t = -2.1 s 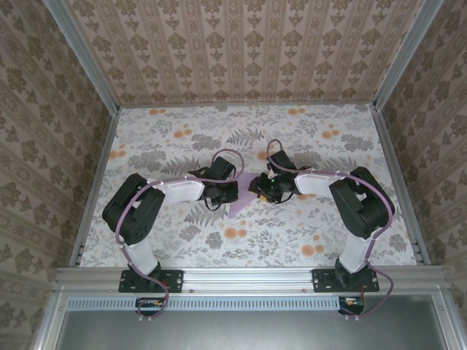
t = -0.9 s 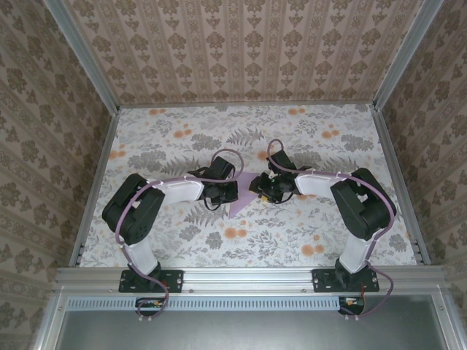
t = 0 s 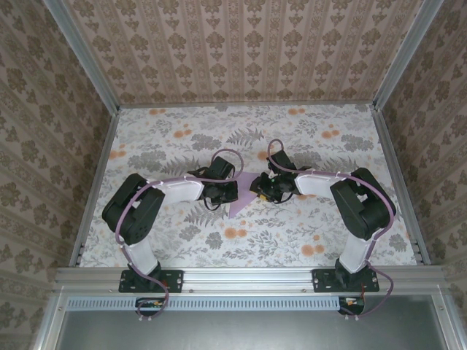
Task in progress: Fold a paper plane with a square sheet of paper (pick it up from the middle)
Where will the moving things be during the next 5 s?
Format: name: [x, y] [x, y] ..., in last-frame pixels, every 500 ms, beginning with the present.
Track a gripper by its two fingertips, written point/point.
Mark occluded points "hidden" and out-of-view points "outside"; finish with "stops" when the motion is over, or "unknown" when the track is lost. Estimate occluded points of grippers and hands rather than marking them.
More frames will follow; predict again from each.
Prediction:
folded purple paper: [244, 192] [244, 192] [244, 192] [242, 190] [242, 190] [243, 191] [243, 190] [247, 188] [253, 185] [256, 185] [256, 189]
robot's left gripper: [233, 197]/[234, 197] [233, 197]/[233, 197] [233, 197]/[233, 197] [233, 197]/[233, 197] [233, 198]/[233, 197] [233, 197]/[233, 197] [232, 197]/[233, 197] [219, 181]/[234, 179] [225, 182]/[243, 188] [221, 178]/[240, 185] [230, 184]/[246, 193]
robot's right gripper: [251, 191]/[258, 196] [252, 192]/[257, 196] [250, 193]/[255, 197] [243, 191]/[248, 198] [242, 191]/[248, 199] [247, 188]/[252, 194] [249, 189]/[249, 189] [264, 185]/[264, 185] [265, 181]/[265, 182] [266, 175]/[267, 175] [262, 183]/[262, 184]

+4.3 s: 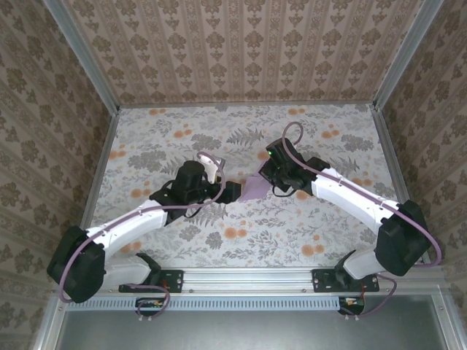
folded purple paper: [256, 184] [256, 188] [256, 192] [256, 195] [256, 195] [258, 196] stops
robot's left gripper: [221, 179]/[240, 186] [224, 179]/[241, 187] [240, 193]/[253, 205] [249, 195]/[256, 203] [252, 197]/[253, 199] [251, 196]/[251, 196] [257, 200]/[257, 200] [254, 199]/[255, 199] [254, 200]/[256, 199] [244, 194]/[253, 193] [252, 202]/[256, 202]
robot's right gripper: [265, 174]/[266, 174] [264, 176]/[264, 176] [264, 189]/[264, 189] [263, 191]/[263, 192] [260, 186]/[268, 197] [263, 179]/[275, 191] [263, 191]/[272, 199] [261, 193]/[270, 200] stops

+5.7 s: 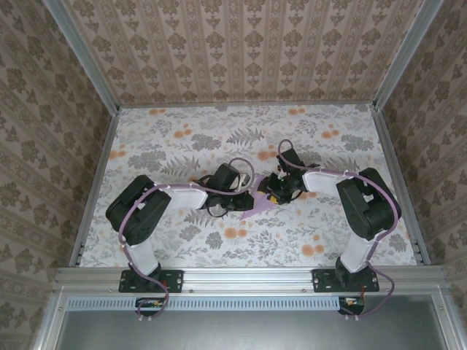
robot's right gripper: [260, 193]/[269, 199] [261, 194]/[269, 200] [261, 195]/[270, 200] [262, 196]/[270, 201] [262, 196]/[270, 201] [262, 196]/[269, 201] [264, 190]/[272, 195] [256, 197]/[257, 197] [255, 201]/[255, 201] [259, 196]/[259, 196] [254, 193]/[255, 193]

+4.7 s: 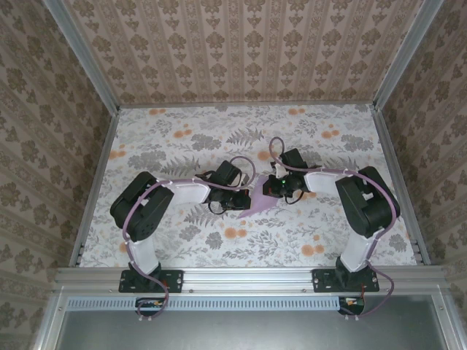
robot's right gripper: [262, 193]/[262, 193] [252, 201]/[252, 201] [265, 193]/[265, 193] [263, 184]/[263, 184] [264, 191]/[265, 191] [284, 178]/[284, 178] [267, 185]/[267, 186] [258, 199]/[258, 199] stops

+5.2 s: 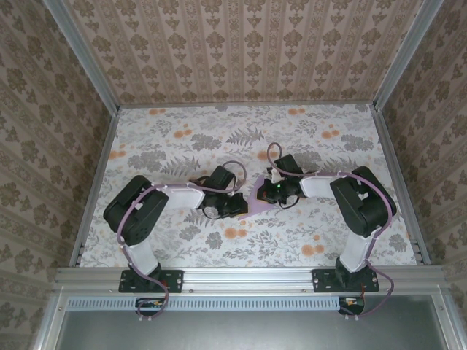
robot's left gripper: [245, 213]/[246, 212] [242, 217]/[242, 217] [237, 222]/[238, 222] [246, 208]/[246, 207] [247, 211]/[247, 210] [235, 223]/[235, 223] [244, 210]/[244, 210] stops
robot's right gripper: [258, 198]/[258, 199] [257, 198]/[258, 198] [257, 198]/[258, 198] [257, 198]/[258, 198] [257, 198]/[258, 198] [257, 198]/[258, 198] [257, 198]/[257, 198] [255, 195]/[255, 195] [249, 204]/[250, 204] [267, 186]/[267, 186] [281, 174]/[281, 174]

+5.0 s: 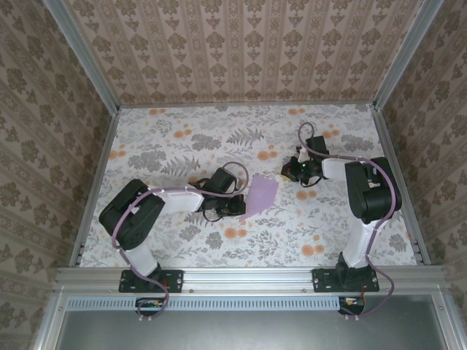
folded purple paper: [260, 195] [260, 196] [258, 197] [257, 197] [256, 197] [255, 196] [253, 196] [247, 175] [237, 154] [233, 160] [228, 166]
robot's left gripper: [243, 212]/[244, 212] [235, 189]/[249, 188] [201, 187]/[223, 181] [191, 189]/[212, 181] [191, 191]/[212, 183] [193, 191]/[213, 183] [194, 191]/[214, 182] [204, 184]/[217, 174] [220, 184]/[230, 174] [224, 175]/[228, 171] [224, 173]/[224, 172]
robot's right gripper: [281, 174]/[281, 174] [277, 173]/[286, 180] [262, 192]/[271, 200] [257, 192]/[264, 198] [253, 191]/[259, 197] [247, 189]/[252, 193] [245, 197]/[247, 198] [240, 172]/[240, 172] [228, 161]/[228, 161] [226, 164]/[226, 164] [226, 163]/[229, 168]

